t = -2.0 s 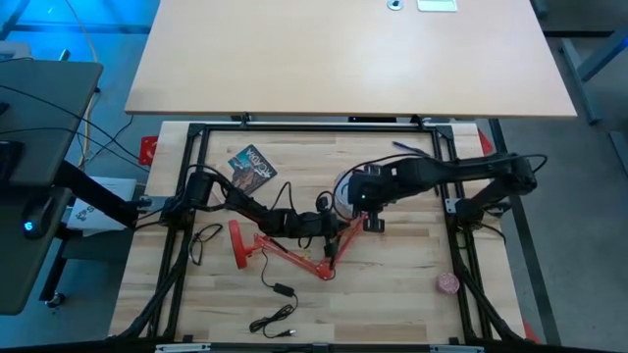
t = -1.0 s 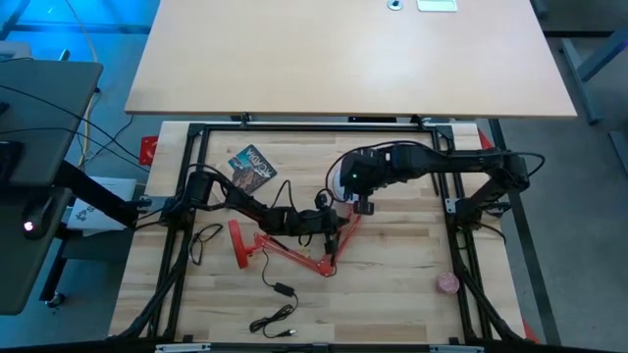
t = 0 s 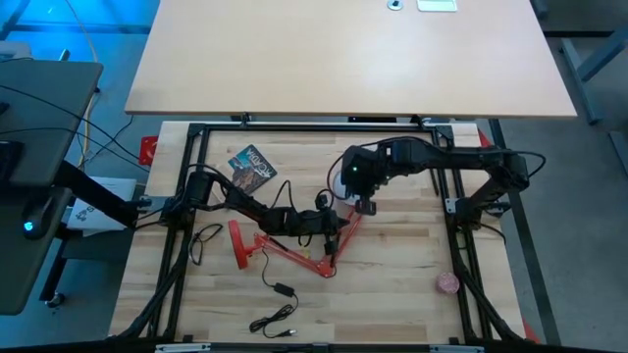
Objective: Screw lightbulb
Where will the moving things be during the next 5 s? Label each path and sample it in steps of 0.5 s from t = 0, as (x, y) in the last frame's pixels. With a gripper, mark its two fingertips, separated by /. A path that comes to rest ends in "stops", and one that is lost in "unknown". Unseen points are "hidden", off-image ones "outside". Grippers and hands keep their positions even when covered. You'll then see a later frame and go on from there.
robot's right gripper: (352, 191)/(352, 191) (347, 190)/(347, 190) (343, 188)/(343, 188) (352, 184)/(352, 184) (368, 202)/(368, 202) (364, 202)/(364, 202) (356, 202)/(356, 202) (357, 197)/(357, 197) (353, 193)/(353, 193) (349, 188)/(349, 188) (349, 187)/(349, 187)

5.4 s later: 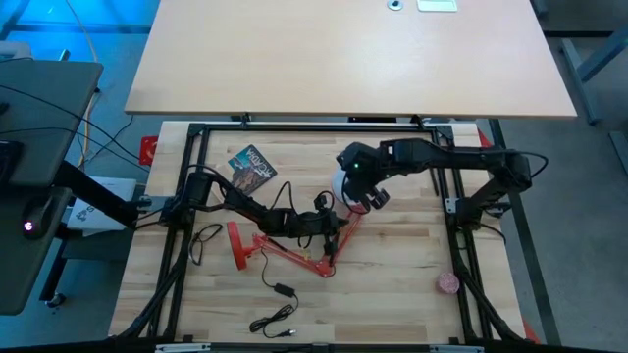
robot's right gripper: (347, 186)/(347, 186) (349, 185)/(349, 185) (351, 188)/(351, 188) (351, 185)/(351, 185) (340, 190)/(340, 190) (347, 172)/(347, 172) (352, 179)/(352, 179) (341, 177)/(340, 176) (360, 200)/(351, 186) (357, 196)/(348, 182) (356, 201)/(347, 188)

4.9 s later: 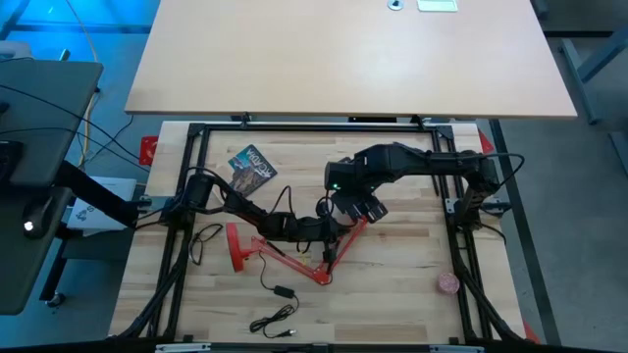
robot's right gripper: (357, 204)/(347, 191) (355, 201)/(346, 188) (356, 202)/(347, 189) (356, 201)/(350, 188) (351, 201)/(350, 188) (341, 202)/(346, 191) (338, 196)/(348, 190) (361, 173)/(362, 160) (352, 198)/(344, 182) (321, 208)/(314, 190) (356, 221)/(343, 201)

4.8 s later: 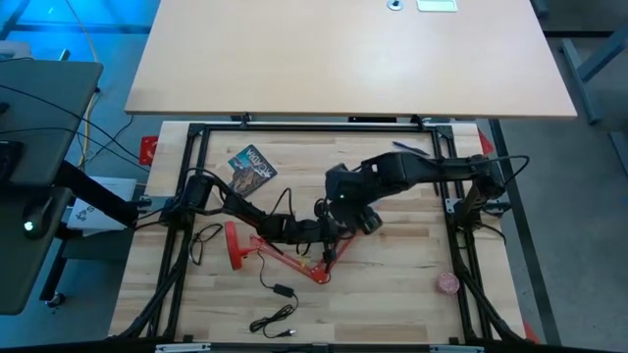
robot's right gripper: (345, 214)/(334, 198) (358, 210)/(344, 186) (371, 197)/(357, 173) (372, 202)/(355, 182) (367, 196)/(347, 181) (369, 197)/(353, 177) (361, 199)/(351, 181) (358, 200)/(349, 184) stops

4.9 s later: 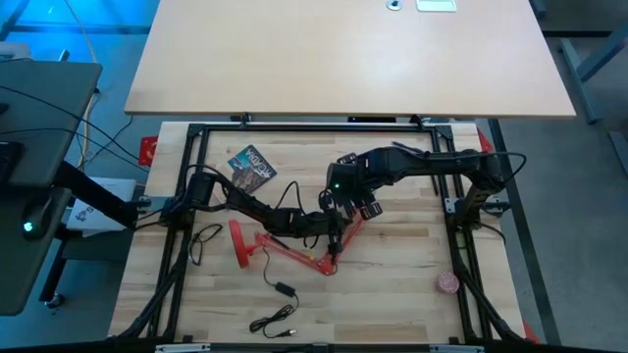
red desk lamp: (309, 228) (311, 227) (313, 226) (311, 229) (308, 233) (305, 237) (304, 237) (304, 237) (307, 235) (323, 217) (345, 187)
white lightbulb: (355, 186) (357, 185) (358, 184) (356, 189) (353, 196) (351, 203) (350, 204) (350, 204) (355, 197) (359, 170) (365, 138)
robot's left gripper: (349, 225)/(349, 225) (349, 227)/(349, 227) (349, 228)/(349, 228) (343, 240)/(343, 240) (327, 224)/(327, 224) (313, 218)/(314, 219) (311, 203)/(317, 210) (311, 200)/(317, 207) (310, 189)/(317, 196) (300, 133)/(306, 140) (286, 101)/(291, 108)
robot's right gripper: (356, 199)/(350, 188) (352, 193)/(352, 189) (351, 192)/(351, 192) (365, 151)/(365, 151) (390, 172)/(394, 164) (377, 222)/(386, 219) (372, 203)/(380, 203) (367, 201)/(373, 201) (369, 193)/(370, 193) (373, 152)/(375, 152) (381, 107)/(381, 107)

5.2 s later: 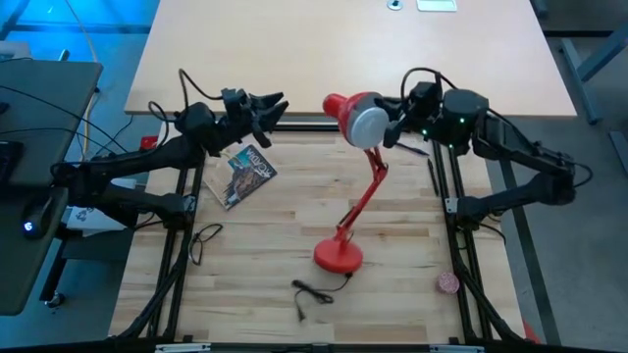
red desk lamp: (353, 175) (353, 142) (344, 152) (340, 160) (342, 160) (345, 160) (336, 178) (336, 203) (338, 195) (336, 176) (332, 187)
white lightbulb: (368, 126) (365, 112) (349, 134) (351, 156) (354, 157) (357, 153) (342, 191) (342, 238) (343, 225) (336, 191) (333, 212)
robot's left gripper: (284, 94)/(288, 102) (277, 89)/(283, 100) (275, 93)/(280, 104) (277, 97)/(282, 108) (278, 98)/(283, 109) (277, 97)/(282, 107) (276, 95)/(281, 105) (276, 96)/(282, 106) (274, 150)/(277, 154) (279, 175)/(279, 175) (294, 185)/(294, 185)
robot's right gripper: (377, 97)/(377, 97) (377, 76)/(377, 76) (359, 98)/(359, 98) (354, 117)/(358, 110) (362, 116)/(370, 104) (374, 117)/(380, 105) (376, 126)/(380, 113) (389, 120)/(395, 107) (400, 187)/(402, 181) (381, 196)/(381, 195) (380, 194)/(380, 194)

